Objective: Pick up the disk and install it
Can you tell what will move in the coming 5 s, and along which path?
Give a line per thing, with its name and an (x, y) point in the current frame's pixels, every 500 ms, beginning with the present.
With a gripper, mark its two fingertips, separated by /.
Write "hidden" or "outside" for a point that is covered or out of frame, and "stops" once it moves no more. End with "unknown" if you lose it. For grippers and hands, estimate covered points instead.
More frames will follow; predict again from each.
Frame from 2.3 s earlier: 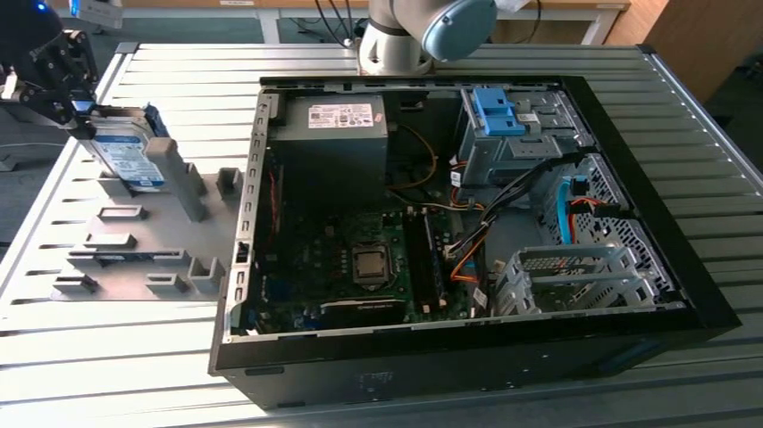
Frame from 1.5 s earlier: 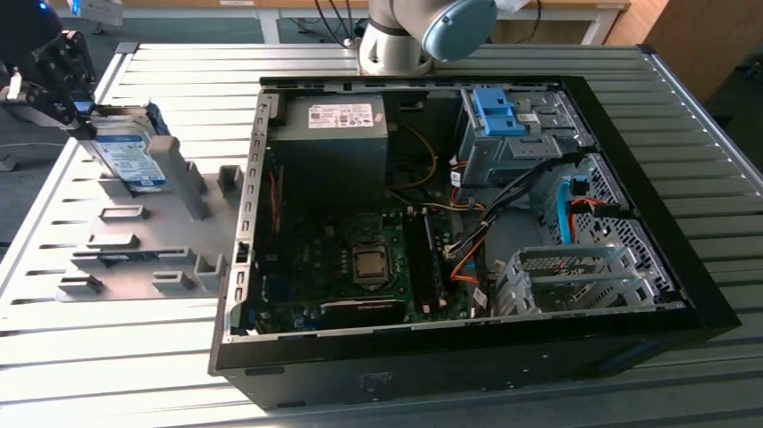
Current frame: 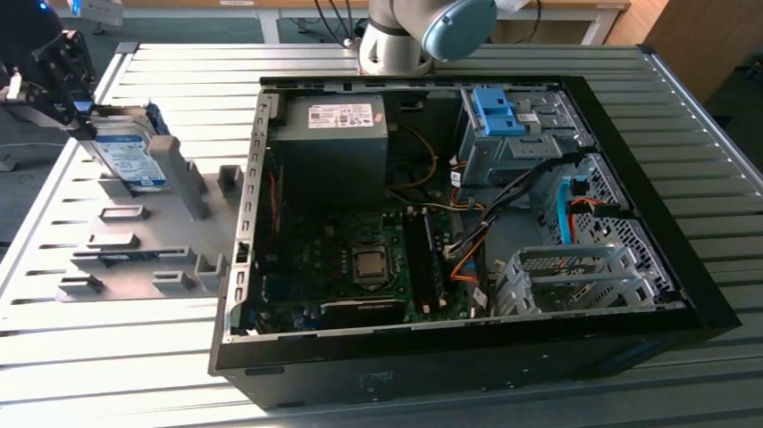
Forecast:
hard disk in blue caddy: (135, 150) (135, 150) (135, 150) (135, 150) (135, 150) (132, 145) (129, 141) (126, 136) (123, 131) (119, 124) (114, 117)
gripper: (101, 129)/(93, 145) (102, 127)/(92, 146) (102, 128)/(92, 146) (101, 130)/(94, 144) (101, 130)/(94, 144) (99, 127)/(92, 142) (97, 123)/(89, 138) (93, 118)/(85, 132) (88, 111)/(80, 125) (83, 103)/(74, 117) (77, 94)/(67, 108)

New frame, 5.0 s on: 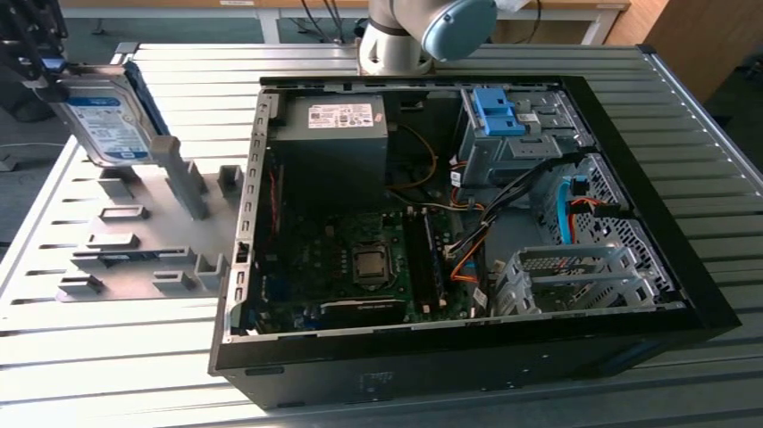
hard disk in blue caddy: (114, 117) (108, 108) (103, 98) (100, 94) (99, 93) (99, 93) (97, 89) (94, 86) stops
gripper: (77, 94)/(67, 108) (70, 84)/(61, 99) (63, 74)/(53, 88) (59, 67)/(48, 81) (58, 67)/(48, 81) (58, 66)/(48, 81) (56, 63)/(45, 78) (53, 59)/(42, 74) stops

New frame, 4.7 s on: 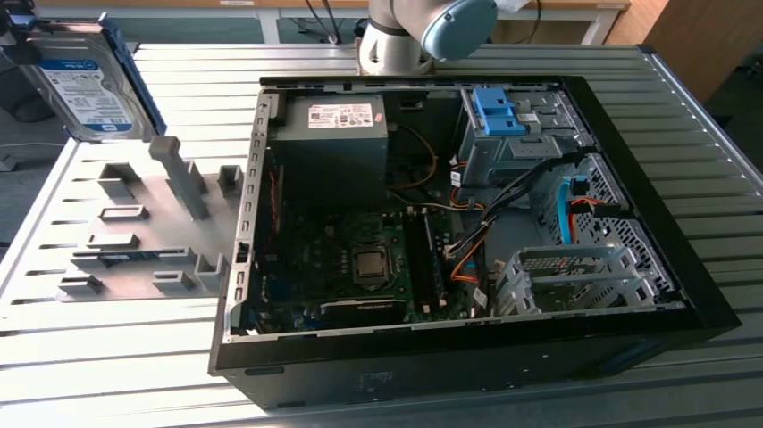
hard disk in blue caddy: (93, 82) (92, 81) (90, 79) (87, 73) (84, 68) (80, 63) (73, 53) (63, 38) (55, 26) (48, 17) (42, 13)
gripper: (51, 56)/(40, 70) (50, 55)/(39, 69) (48, 52)/(37, 66) (44, 46)/(33, 60) (40, 39)/(28, 54) (36, 33)/(24, 47) (29, 23)/(16, 37) (15, 3)/(1, 17) outside outside outside

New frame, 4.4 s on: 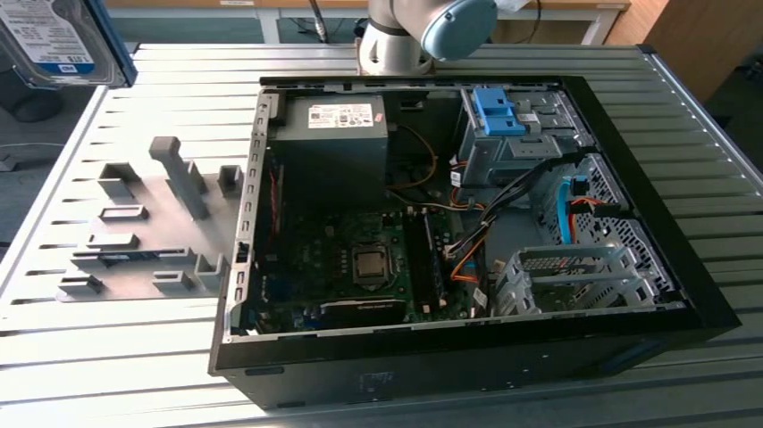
hard disk in blue caddy: (49, 18) (43, 14) (37, 10) (31, 6) (28, 7) (26, 10) (27, 10) (33, 10) (39, 10) (43, 10) (46, 10)

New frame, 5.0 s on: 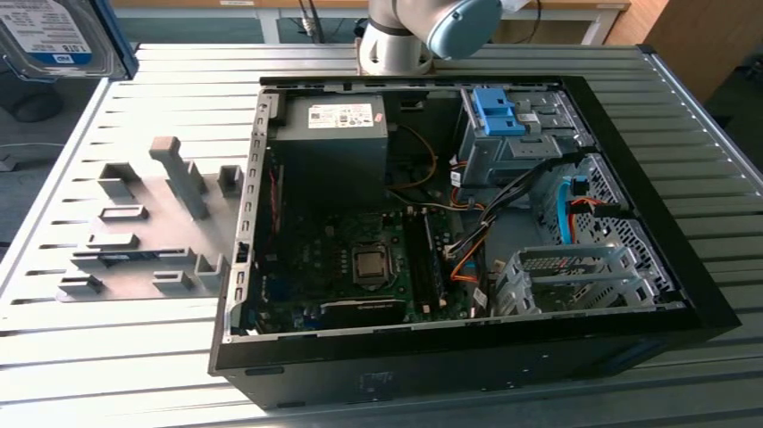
hard disk in blue caddy: (46, 10) (49, 10) (52, 10) (55, 10) (57, 10) (62, 10) (67, 10) (75, 10) (81, 10) (87, 10) (94, 10)

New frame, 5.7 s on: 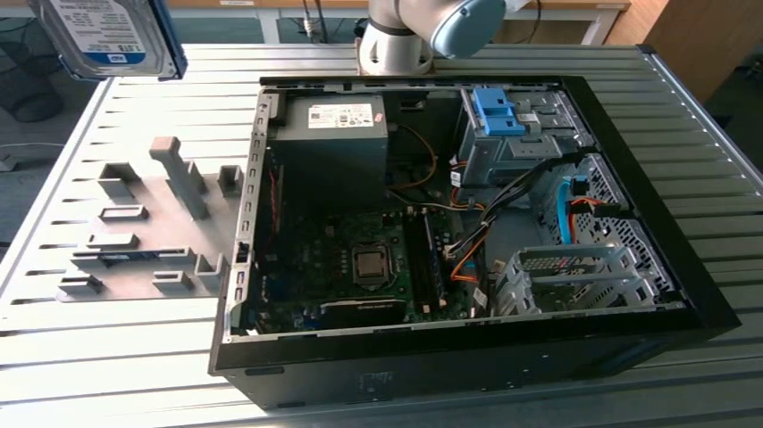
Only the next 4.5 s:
hard disk in blue caddy: (103, 10) (108, 10) (112, 10) (114, 10) (117, 10) (119, 10) (122, 10) (124, 10) (130, 10) (134, 10)

